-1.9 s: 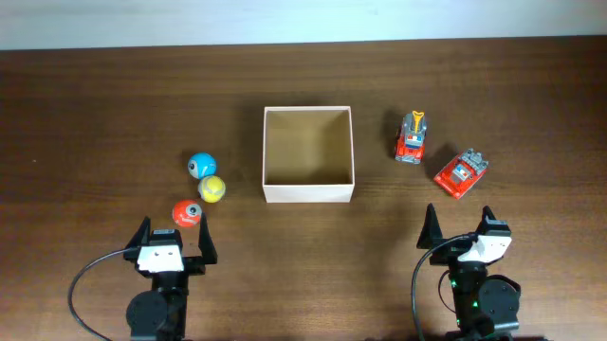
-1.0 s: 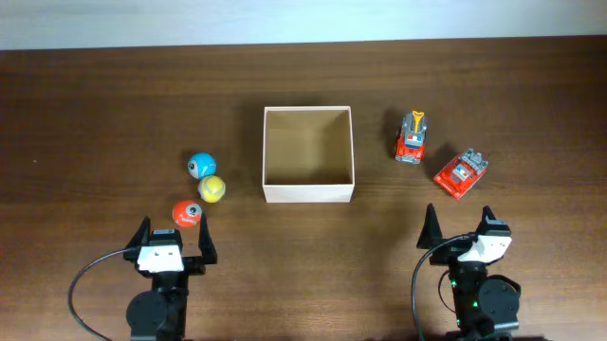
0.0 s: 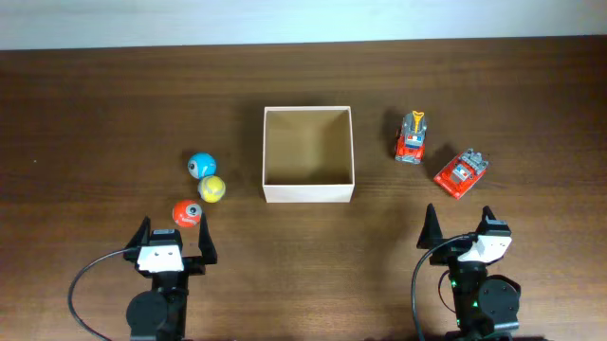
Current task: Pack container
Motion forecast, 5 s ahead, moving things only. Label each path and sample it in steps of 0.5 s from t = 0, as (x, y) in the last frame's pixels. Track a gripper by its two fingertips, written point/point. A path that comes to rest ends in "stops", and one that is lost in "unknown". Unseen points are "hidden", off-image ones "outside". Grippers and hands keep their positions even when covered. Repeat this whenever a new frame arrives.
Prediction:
red toy truck with yellow crane: (411, 137) (411, 137) (411, 137) (411, 137) (411, 137) (411, 137) (411, 137) (411, 137) (413, 138) (415, 138) (417, 121)
robot's right gripper: (431, 205)/(479, 208) (428, 207)/(476, 208) (440, 202)/(494, 204) (422, 135)/(474, 137) (406, 124)/(451, 127) (402, 121)/(446, 120) (397, 126)/(435, 129) (401, 128)/(428, 134) (405, 133)/(425, 135) (407, 134)/(424, 135) (404, 117)/(422, 116)

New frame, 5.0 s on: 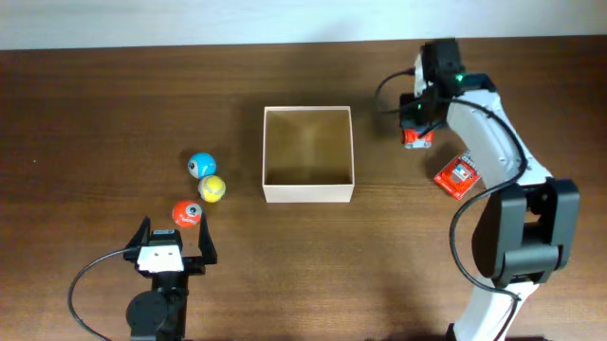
red toy truck with yellow crane: (417, 121) (348, 107) (311, 111) (295, 126) (289, 130) (285, 135) (285, 143) stops
robot's right gripper: (404, 117)/(422, 116) (350, 89)/(364, 87) (285, 105)/(302, 100) (284, 119)/(301, 118) (280, 120)/(297, 119) (273, 126)/(290, 125) (269, 124)/(291, 123) (281, 123)/(303, 121) (295, 125)/(303, 124) (300, 133)/(308, 132) (302, 132)/(310, 132)

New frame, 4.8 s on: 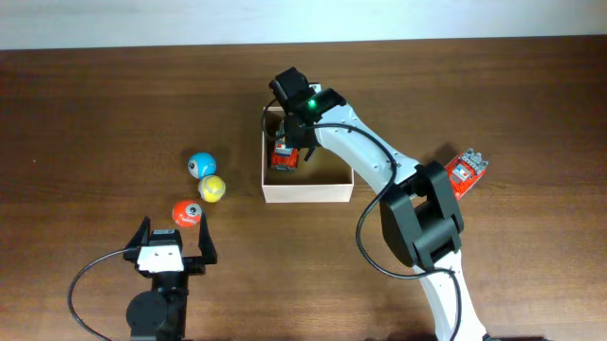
robot's right gripper: (305, 135)/(313, 134) (296, 132)/(304, 131) (297, 134)/(308, 133) (308, 107)/(328, 104) (419, 88)/(445, 92) (491, 114)/(521, 125) (461, 150)/(482, 165) (449, 161)/(468, 180) (452, 164)/(479, 191) (449, 162)/(477, 186) (448, 166)/(473, 186)

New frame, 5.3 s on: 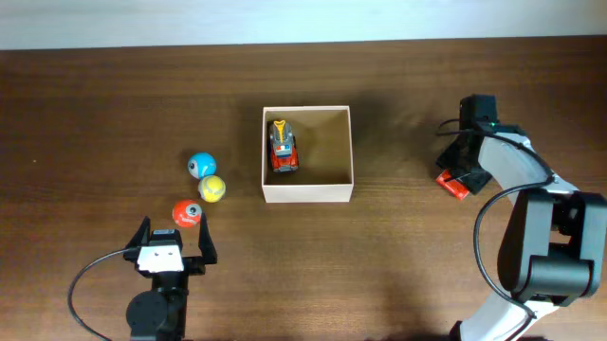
red toy truck with grey rear: (463, 174) (463, 170) (447, 152) (392, 115) (325, 117) (317, 128) (314, 135) (313, 138) stops
robot's right gripper: (450, 168)/(470, 184) (449, 166)/(471, 175) (429, 153)/(452, 157) (372, 120)/(391, 117) (312, 123)/(335, 119) (302, 138)/(324, 137) (298, 138)/(320, 137) (293, 140)/(325, 138) (292, 140)/(326, 137) (301, 143)/(329, 141) (310, 137)/(332, 136)

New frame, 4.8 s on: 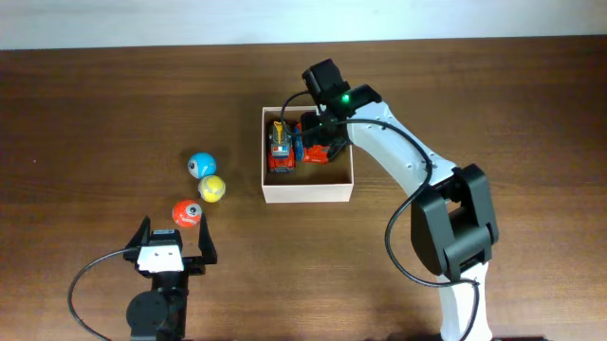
robot's right gripper: (308, 137)/(333, 135) (311, 138)/(331, 136) (308, 138)/(334, 136) (316, 130)/(332, 128) (323, 147)/(331, 146) (324, 154)/(331, 152) (321, 155)/(328, 153) (317, 160)/(324, 158) (308, 157)/(315, 155) (304, 157)/(310, 156) (305, 138)/(310, 137)

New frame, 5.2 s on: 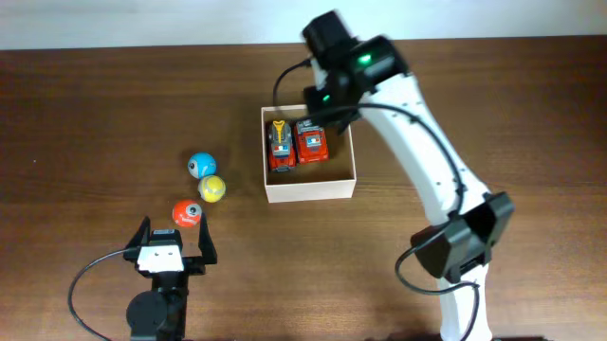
yellow ball: (211, 189) (211, 189) (211, 189) (211, 189) (211, 189) (211, 189) (211, 189) (211, 189) (210, 190) (217, 178) (230, 158)
red ball: (187, 213) (187, 213) (187, 213) (187, 213) (187, 213) (187, 213) (187, 213) (187, 213) (189, 218) (183, 219) (172, 215)
robot's left gripper: (149, 218)/(201, 215) (149, 218)/(201, 215) (145, 219)/(197, 214) (148, 213)/(201, 211) (147, 172)/(201, 171) (181, 192)/(226, 189) (186, 181)/(229, 179) (189, 196)/(228, 194) (199, 196)/(221, 195) (206, 197)/(221, 196) (228, 160)/(243, 161)
robot's right gripper: (321, 116)/(332, 114) (430, 86)/(470, 95) (465, 120)/(510, 138) (463, 128)/(508, 145) stops

